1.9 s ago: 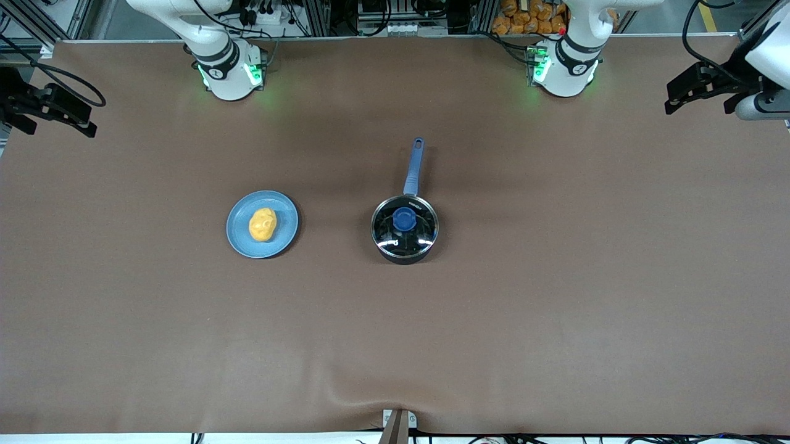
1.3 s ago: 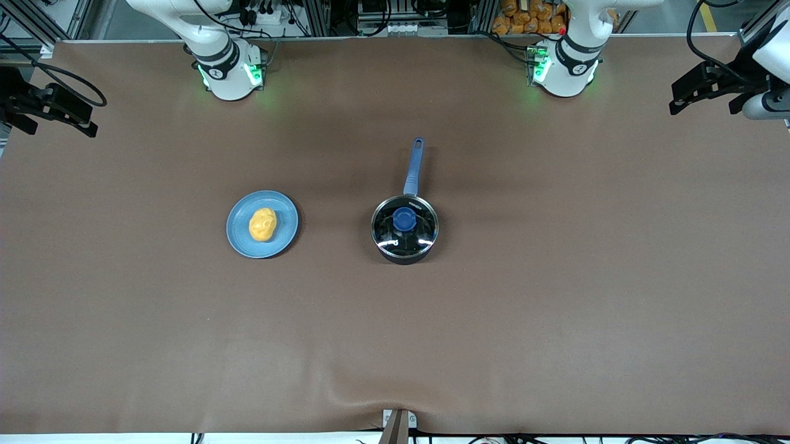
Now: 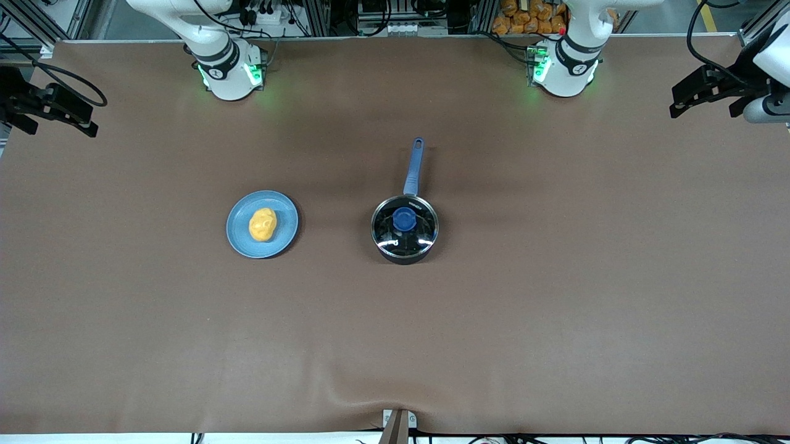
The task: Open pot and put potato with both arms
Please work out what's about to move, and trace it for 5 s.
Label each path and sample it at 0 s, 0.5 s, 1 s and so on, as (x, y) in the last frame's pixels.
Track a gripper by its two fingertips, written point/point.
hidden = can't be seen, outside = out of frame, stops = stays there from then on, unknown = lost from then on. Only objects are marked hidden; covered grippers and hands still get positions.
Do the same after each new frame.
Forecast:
robot's left gripper: (673, 114)/(728, 112) (674, 114)/(729, 112) (670, 118)/(725, 116) (624, 141)/(677, 144) (476, 176)/(521, 177) (393, 196)/(431, 195) (385, 210)/(422, 208) (384, 221)/(420, 218) (386, 223)/(420, 219) (393, 224)/(415, 222) (393, 220)/(415, 215)

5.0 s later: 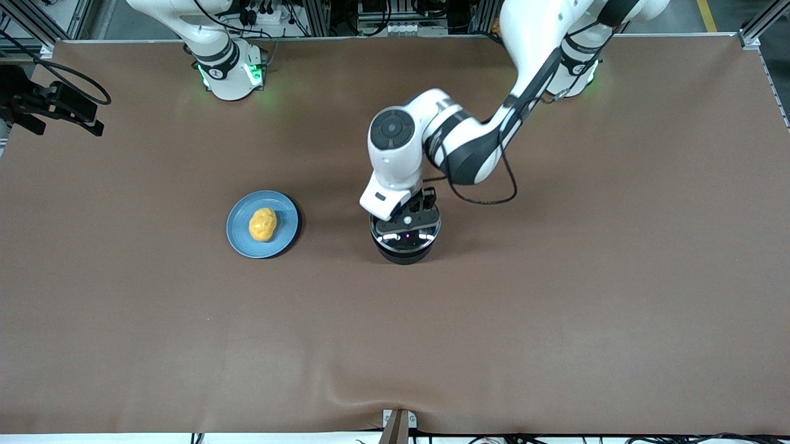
glass lid with blue knob: (406, 222) (458, 227) (529, 248) (573, 258) (575, 252) (580, 252) stops
yellow potato: (263, 224) (263, 224) (263, 224) (263, 224) (263, 224) (263, 224) (263, 224) (266, 224) (299, 221) (386, 219) (410, 224)
robot's left gripper: (393, 218)/(416, 213) (448, 221)/(472, 212) (532, 252)/(556, 244) (567, 260)/(588, 253) (571, 251)/(590, 246) (580, 255)/(603, 248) (591, 270)/(626, 260) (604, 261)/(645, 248) (614, 237)/(659, 225) (640, 195)/(692, 189) (646, 181)/(700, 177)
robot's right gripper: (45, 130)/(100, 131) (65, 148)/(116, 149) (117, 172)/(162, 170) (183, 196)/(220, 197) (228, 206)/(261, 209) (247, 219)/(278, 220) (248, 223)/(278, 224) (252, 225)/(274, 224) (279, 219)/(305, 217) (375, 212)/(402, 211) (395, 219)/(420, 217)

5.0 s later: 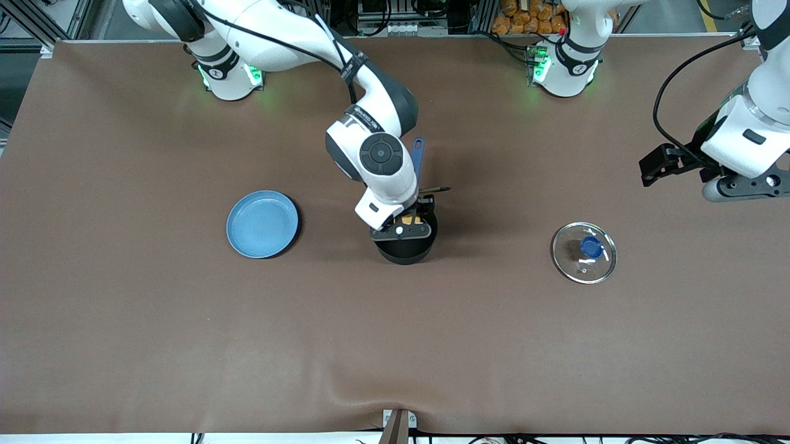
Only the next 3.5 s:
yellow potato: (410, 223) (408, 231) (407, 238) stops
robot's left gripper: (646, 183)/(700, 178) (660, 161)/(716, 155) (654, 147)/(707, 142) (652, 134)/(705, 128) (653, 133)/(706, 127) (653, 131)/(706, 125) (651, 126)/(704, 120) (647, 124)/(700, 118)
robot's right gripper: (395, 217)/(420, 215) (401, 230)/(425, 228) (391, 234)/(423, 231) (374, 227)/(411, 226) (289, 240)/(332, 248) (182, 238)/(227, 245) (83, 197)/(133, 201) (45, 123)/(100, 128)

